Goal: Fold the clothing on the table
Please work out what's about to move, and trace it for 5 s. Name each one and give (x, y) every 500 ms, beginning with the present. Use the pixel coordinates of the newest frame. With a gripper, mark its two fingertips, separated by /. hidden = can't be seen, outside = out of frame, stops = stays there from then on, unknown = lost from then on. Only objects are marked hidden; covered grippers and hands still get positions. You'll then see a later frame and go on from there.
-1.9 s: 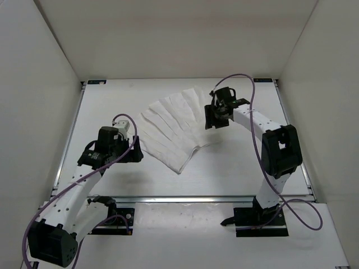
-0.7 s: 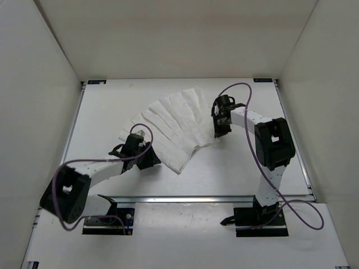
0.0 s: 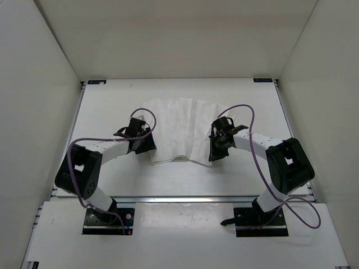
white pleated skirt: (184, 129) (184, 129) (182, 137) (182, 146) (183, 121) (182, 117) (183, 147) (182, 103) (176, 115) (179, 147) (183, 151)
robot's left gripper: (146, 151)/(156, 148) (154, 160)/(160, 158) (152, 166)/(152, 166) (148, 172)/(148, 172) (149, 106)/(149, 106) (148, 141)/(148, 141) (148, 175)/(148, 175) (147, 86)/(147, 86) (148, 145)/(148, 145) (147, 173)/(147, 173) (147, 164)/(147, 164)
robot's right gripper: (210, 160)/(210, 160) (211, 160)/(211, 160) (215, 163)/(215, 163) (215, 172)/(215, 172) (213, 108)/(213, 108) (217, 138)/(217, 138) (216, 175)/(216, 175) (212, 81)/(212, 81) (213, 140)/(213, 140) (214, 175)/(214, 175) (224, 170)/(224, 170)

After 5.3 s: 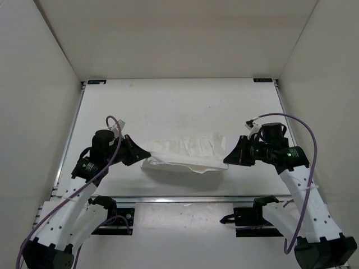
white pleated skirt: (186, 154) (186, 149) (185, 144) (185, 139) (184, 136) (184, 132) (183, 129) (183, 129) (186, 129) (190, 129) (184, 130)
robot's left gripper: (150, 154)/(150, 154) (147, 146)/(147, 146) (146, 134)/(146, 134) (149, 152)/(149, 152) (153, 134)/(153, 134) (140, 119)/(145, 113) (153, 130)/(160, 125) (147, 142)/(155, 137) (150, 146)/(158, 142) (166, 144)/(167, 143) (169, 142)/(169, 142)
robot's right gripper: (225, 161)/(225, 161) (216, 141)/(216, 141) (213, 126)/(213, 126) (220, 160)/(220, 160) (220, 135)/(220, 135) (215, 108)/(221, 112) (216, 114)/(223, 118) (212, 132)/(222, 137) (215, 130)/(219, 134) (227, 125)/(227, 125) (183, 118)/(183, 118)

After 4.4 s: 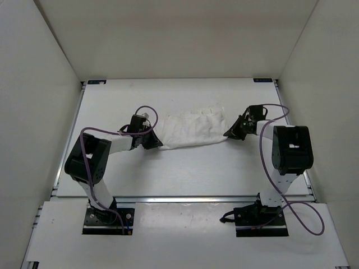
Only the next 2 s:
white pleated skirt: (191, 129) (185, 130) (180, 131) (178, 132) (177, 131)
robot's left gripper: (162, 144)/(162, 144) (169, 143)/(170, 142) (168, 142)/(169, 142) (157, 144)/(164, 139) (142, 147)/(150, 140)
robot's right gripper: (225, 134)/(225, 134) (196, 109)/(196, 109) (172, 136)/(172, 136) (170, 145)/(171, 145) (166, 130)/(171, 128)

